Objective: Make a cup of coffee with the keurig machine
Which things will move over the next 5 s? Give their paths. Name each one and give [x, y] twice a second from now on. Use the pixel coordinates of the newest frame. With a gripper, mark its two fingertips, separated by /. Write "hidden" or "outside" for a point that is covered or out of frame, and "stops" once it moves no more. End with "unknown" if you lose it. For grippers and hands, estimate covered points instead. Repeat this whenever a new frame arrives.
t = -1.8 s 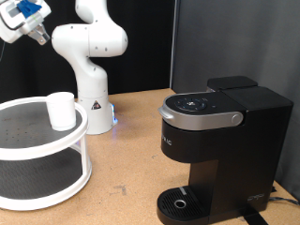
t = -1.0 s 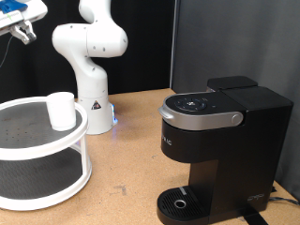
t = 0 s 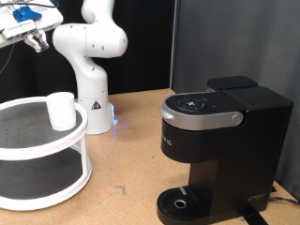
robot gripper: [40, 51]/[46, 48] [45, 56]/[51, 53] [44, 61]/[55, 55] [36, 71]/[60, 60] [30, 85]/[58, 71] [30, 97]/[58, 83] [30, 104]/[59, 89] [33, 106]/[62, 91] [37, 108]/[66, 92] [39, 109]/[67, 93] [46, 105]/[62, 97]

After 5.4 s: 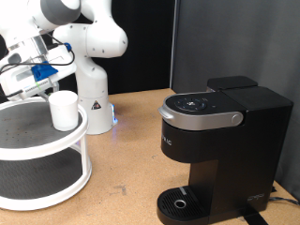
white mug: [64, 110] [54, 99] [49, 90] [57, 88] [79, 96] [100, 102] [109, 105] [114, 116] [121, 139] [127, 157] [133, 166]
robot gripper: [52, 103]/[57, 99] [42, 93]/[48, 90] [36, 84]/[43, 81] [44, 82]/[51, 80] [64, 90]/[71, 87] [84, 98]/[90, 95] [94, 102]/[100, 98] [99, 114]/[104, 109] [105, 134]/[110, 130] [112, 152]/[117, 147] [117, 161]/[122, 156]

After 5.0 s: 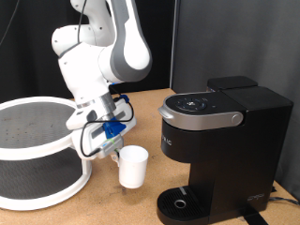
white mug: [133, 166] [150, 168] [157, 169] [163, 170] [167, 175] [169, 178] [171, 180] [171, 181] [172, 182] [171, 191] [171, 191]
robot gripper: [117, 161]/[122, 156] [134, 163]/[139, 158] [141, 164]/[145, 159] [147, 165]/[152, 160] [151, 170]/[156, 165] [153, 172]/[157, 167] [155, 174]/[159, 169] [155, 176]/[159, 171] [156, 177]/[159, 172] [153, 178]/[161, 167] [143, 178]/[154, 161]

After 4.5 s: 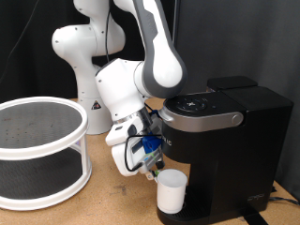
robot gripper: [153, 178]/[161, 167] [143, 178]/[154, 161] [134, 178]/[147, 154] [129, 169]/[142, 145] [136, 149]/[147, 127] [143, 128]/[151, 109] [151, 96]/[156, 81] [157, 71]/[161, 59] [166, 65]/[167, 56] [180, 62]/[173, 57] [193, 60]/[179, 57]

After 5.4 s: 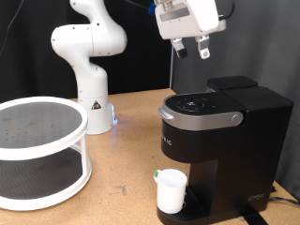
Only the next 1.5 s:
robot gripper: [204, 58]/[183, 57] [204, 78]/[181, 74] [201, 90]/[184, 86] [194, 99]/[188, 97]

